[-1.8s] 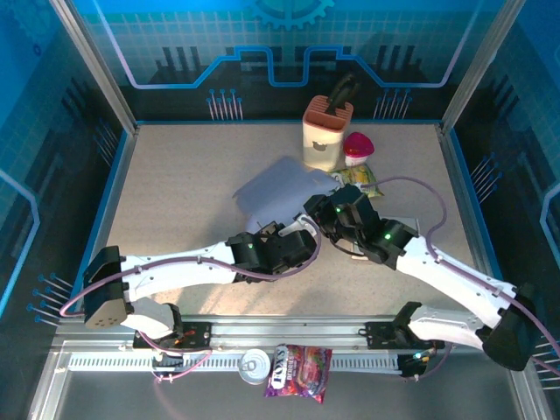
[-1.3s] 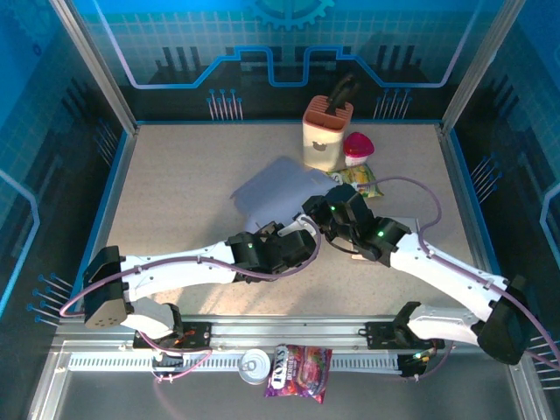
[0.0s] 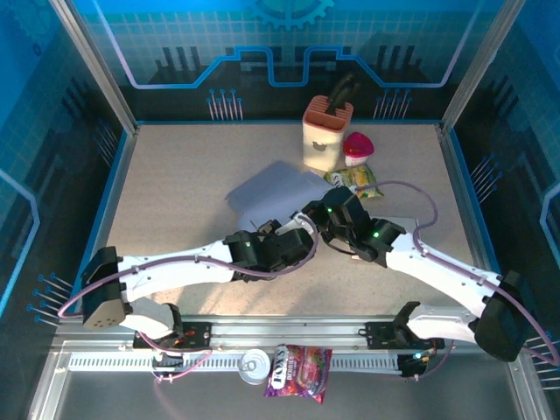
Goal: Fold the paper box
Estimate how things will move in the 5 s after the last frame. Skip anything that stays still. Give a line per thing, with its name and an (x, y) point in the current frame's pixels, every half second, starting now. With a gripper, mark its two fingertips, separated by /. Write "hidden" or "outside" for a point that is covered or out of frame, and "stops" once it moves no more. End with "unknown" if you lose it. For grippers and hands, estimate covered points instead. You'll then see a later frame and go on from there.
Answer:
lavender and white paper box: (279, 203) (284, 208) (288, 209) (290, 218) (287, 229) (285, 234) (286, 234) stops
robot's left gripper: (278, 226)/(283, 232) (203, 180)/(224, 179) (234, 206)/(246, 203) (221, 219)/(231, 216) (211, 230)/(222, 227) (214, 235)/(223, 233) (219, 241)/(229, 240) (229, 241)/(239, 242) (242, 239)/(250, 242) stops
robot's right gripper: (305, 210)/(305, 210) (307, 203)/(307, 203) (302, 192)/(302, 192) (291, 187)/(291, 187) (281, 193)/(281, 193) (282, 199)/(282, 199) (282, 199)/(282, 199) (281, 199)/(281, 199) (281, 196)/(281, 196) (280, 196)/(280, 196) (282, 200)/(282, 200)

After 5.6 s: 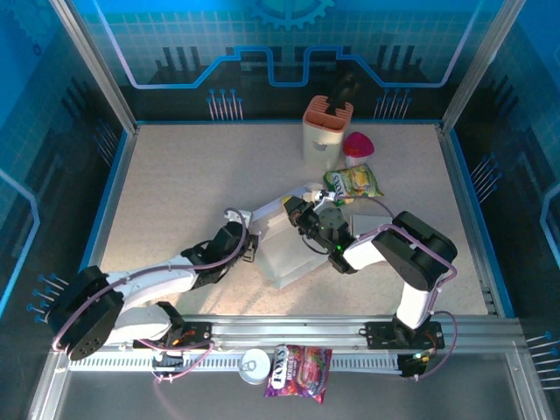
lavender and white paper box: (291, 236) (291, 234) (292, 233) (293, 233) (294, 233) (287, 233) (277, 232) (282, 232) (288, 225) (286, 227) (285, 238)
robot's left gripper: (247, 235)/(254, 237) (251, 230)/(258, 231) (252, 227)/(258, 228) (256, 225)/(257, 225) (257, 224)/(257, 224) (248, 220)/(248, 220) (234, 219)/(234, 219) (239, 215)/(240, 215) (247, 208)/(247, 208) (246, 210)/(246, 210) (244, 224)/(244, 224)
robot's right gripper: (284, 200)/(284, 200) (287, 197)/(287, 197) (290, 197)/(290, 197) (293, 196)/(293, 196) (294, 196)/(294, 196) (300, 190)/(304, 201) (321, 187)/(327, 195) (345, 180)/(350, 183) (332, 186)/(337, 187) (333, 186)/(341, 188) (288, 199)/(296, 208)

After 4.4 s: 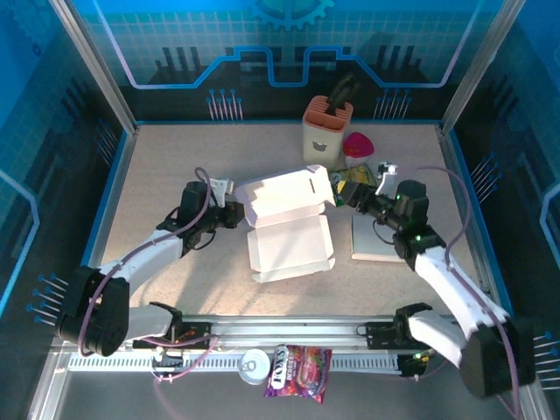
lavender and white paper box: (286, 224) (285, 238) (286, 238) (287, 238) (286, 237) (283, 234) (281, 231) (282, 227) (285, 222) (289, 217) (290, 219)
robot's left gripper: (244, 208)/(245, 208) (244, 224)/(244, 224) (243, 222)/(243, 222) (246, 222)/(246, 222) (249, 221)/(254, 222) (251, 221)/(252, 221) (245, 220)/(246, 220) (233, 211)/(234, 211) (247, 207)/(247, 207) (253, 200)/(253, 200) (252, 201)/(253, 201)
robot's right gripper: (341, 183)/(349, 185) (290, 201)/(298, 209) (284, 189)/(287, 197) (287, 193)/(287, 193) (291, 194)/(291, 194) (292, 194)/(292, 194) (297, 179)/(303, 192) (345, 170)/(351, 178) (336, 176)/(338, 177) (327, 182)/(329, 181) (320, 184)/(324, 182)

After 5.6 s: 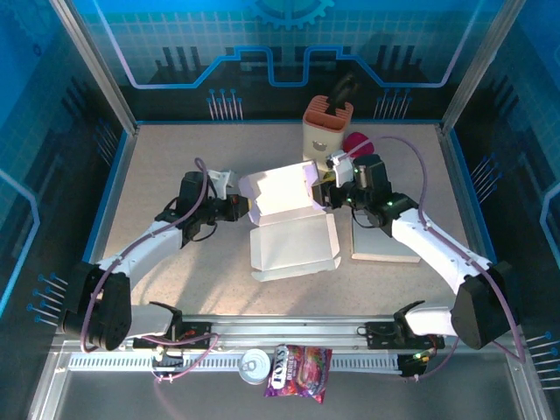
lavender and white paper box: (291, 221) (293, 221) (295, 221) (297, 233) (300, 242) (305, 242) (310, 243) (311, 243) (319, 247) (307, 245) (301, 244)
gray book: (385, 238) (385, 238) (385, 238) (385, 238) (385, 238) (388, 237) (390, 236) (390, 236) (395, 235) stops
robot's left gripper: (250, 203)/(250, 203) (252, 203)/(252, 203) (253, 205)/(253, 205) (254, 224)/(254, 224) (260, 226)/(261, 226) (268, 227)/(268, 227) (268, 229)/(273, 231) (268, 230)/(275, 232) (280, 234)/(281, 235) (267, 225)/(267, 226) (260, 224)/(260, 224)
robot's right gripper: (313, 188)/(322, 184) (316, 184)/(324, 181) (320, 186)/(322, 185) (318, 214)/(324, 212) (321, 215)/(329, 214) (329, 219)/(337, 218) (330, 218)/(335, 217) (330, 219)/(334, 218) (331, 223)/(338, 222) (317, 218)/(330, 219) (295, 199)/(300, 209)

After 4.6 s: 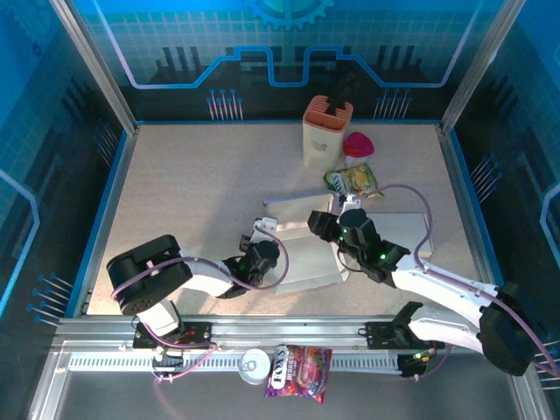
robot's left gripper: (263, 225)/(264, 225) (260, 224)/(260, 224) (261, 223)/(261, 223) (256, 224)/(261, 225) (257, 227)/(266, 229) (263, 228)/(272, 230) (265, 233)/(272, 235) (267, 232)/(273, 234) (269, 230)/(269, 230) (266, 225)/(267, 226) (251, 224)/(251, 224)
robot's right gripper: (313, 214)/(325, 216) (293, 198)/(297, 207) (294, 194)/(296, 202) (291, 194)/(291, 194) (290, 200)/(290, 200) (294, 203)/(294, 203) (297, 208)/(297, 208) (298, 208)/(298, 208) (299, 208)/(299, 208) (298, 207)/(301, 218) (320, 198)/(327, 198)

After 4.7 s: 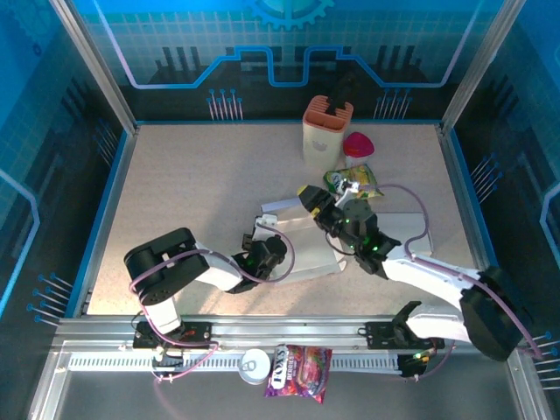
lavender and white paper box: (300, 241) (292, 240) (288, 238) (288, 236) stops
robot's left gripper: (262, 223)/(262, 223) (248, 223)/(249, 224) stops
robot's right gripper: (301, 190)/(309, 201) (327, 213)/(335, 212) (318, 216)/(328, 213) (308, 214)/(315, 208) (310, 209)/(316, 204) (318, 203)/(328, 197) (309, 202)/(316, 197) (306, 199)/(311, 195) (304, 202)/(309, 199) stops

